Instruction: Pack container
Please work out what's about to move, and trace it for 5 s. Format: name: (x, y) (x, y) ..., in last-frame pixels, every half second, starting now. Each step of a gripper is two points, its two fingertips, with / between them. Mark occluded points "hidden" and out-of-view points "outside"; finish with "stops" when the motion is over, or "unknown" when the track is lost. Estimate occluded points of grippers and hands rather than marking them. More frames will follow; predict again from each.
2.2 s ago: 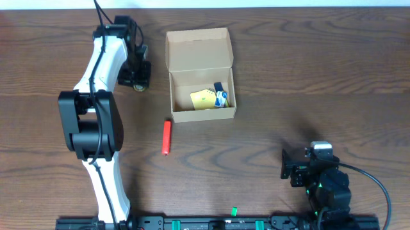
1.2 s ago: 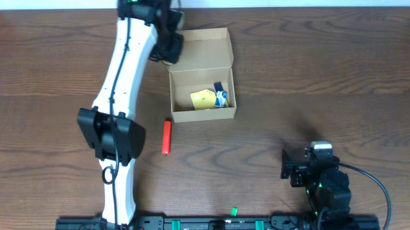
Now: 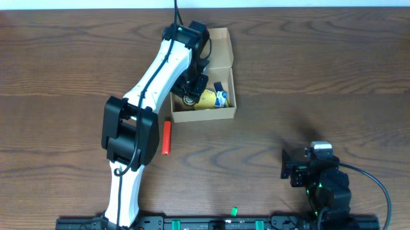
robot's left gripper: (188, 97)/(199, 101) (185, 97)/(202, 102) (185, 81)/(207, 87) (172, 64)/(202, 70) (155, 91)/(187, 91) (148, 126)/(175, 116) (151, 144)/(176, 130) (155, 151)/(181, 138) (152, 153)/(179, 144) (154, 146)/(181, 140) (154, 146)/(180, 140)

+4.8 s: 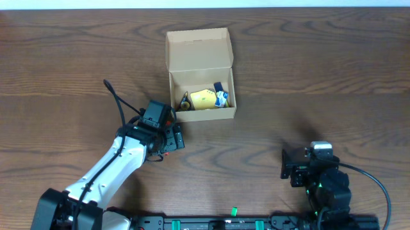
red stapler: (167, 137) (167, 137) (167, 137) (167, 137) (167, 137) (167, 133) (163, 128) hidden hidden (191, 90) (192, 94)
robot's left gripper: (155, 145)/(181, 139) (154, 145)/(178, 140) (158, 142)/(176, 139) (158, 142)/(176, 139) (159, 143)/(173, 140) (166, 135)/(171, 134) (154, 122)/(159, 120) (148, 76)/(153, 75) (178, 62)/(183, 62) (193, 90)/(198, 91) (195, 94)/(199, 95)

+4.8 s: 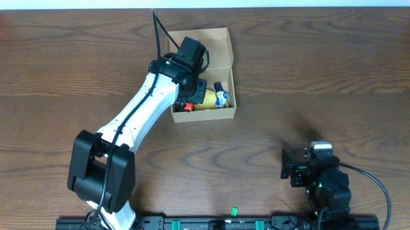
red stapler: (192, 95) (192, 94) (194, 95) (199, 98) (202, 100) stops
robot's left gripper: (194, 94)/(199, 95) (195, 94)/(200, 95) (194, 92)/(199, 94) (191, 90)/(202, 95) (178, 66)/(207, 78) (134, 51)/(171, 51) (101, 58)/(137, 50) (119, 57)/(153, 50) (120, 59)/(154, 52) (116, 59)/(149, 45) (116, 41)/(148, 25)
robot's right gripper: (284, 151)/(316, 149) (284, 151)/(316, 149) (284, 151)/(316, 149) (284, 151)/(316, 149) (284, 151)/(316, 149) (284, 151)/(316, 149) (284, 151)/(316, 149) (284, 151)/(317, 149) (289, 151)/(323, 146) (291, 126)/(329, 121) (270, 71)/(304, 64)

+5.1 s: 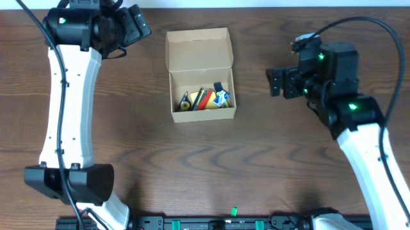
robot's left gripper: (117, 38)/(148, 23) (123, 41)/(147, 29) (124, 41)/(124, 41) (131, 54)/(131, 54) (138, 47)/(138, 46) (156, 57)/(157, 57) (169, 57)/(169, 56) (173, 55)/(173, 55) (175, 53)/(175, 53) (176, 51)/(176, 50) (170, 54)/(170, 54)
robot's right gripper: (266, 72)/(299, 65) (263, 65)/(282, 63) (287, 60)/(287, 60) (271, 62)/(271, 62) (254, 54)/(254, 54) (246, 52)/(246, 52) (233, 53)/(233, 53) (226, 51)/(226, 51) (224, 47)/(224, 47) stops

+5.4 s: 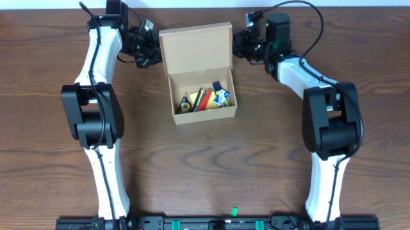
cardboard box with hinged lid: (200, 73) (199, 76) (199, 80) (199, 85) (199, 90) (198, 93) (197, 98) (196, 100) (197, 101) (196, 101) (210, 98)
robot's left gripper: (172, 57)/(172, 57) (171, 56)/(171, 55) (168, 60)/(169, 59) (165, 58)/(165, 58) (167, 59)/(167, 59) (160, 60)/(161, 59) (149, 58)/(150, 58) (135, 47)/(138, 47) (129, 41)/(133, 40) (125, 36)/(133, 35) (95, 39)/(129, 33)
robot's right gripper: (220, 42)/(220, 42) (222, 42)/(222, 42) (222, 48)/(222, 48) (223, 57)/(223, 57) (227, 58)/(227, 58) (225, 66)/(225, 66) (219, 80)/(219, 80) (208, 100)/(208, 100) (210, 107)/(210, 107) (210, 109)/(210, 109) (208, 115)/(233, 101)

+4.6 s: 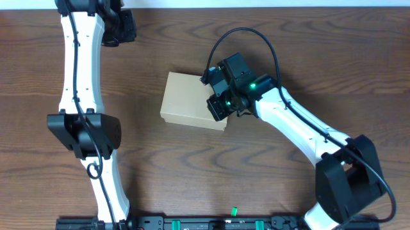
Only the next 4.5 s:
cardboard box with hinged lid: (196, 101) (210, 98) stops
robot's left gripper: (122, 37)/(135, 35) (83, 45)/(118, 36) (45, 54)/(88, 44) (49, 76)/(95, 67) (49, 82)/(92, 67) (42, 103)/(95, 98) (83, 129)/(126, 131) (111, 148)/(145, 153) (109, 155)/(142, 157) (102, 161)/(134, 157)
robot's right gripper: (210, 109)/(210, 109) (219, 109)/(246, 96) (259, 135)/(289, 120) (286, 152)/(321, 141) (286, 154)/(322, 145) stops

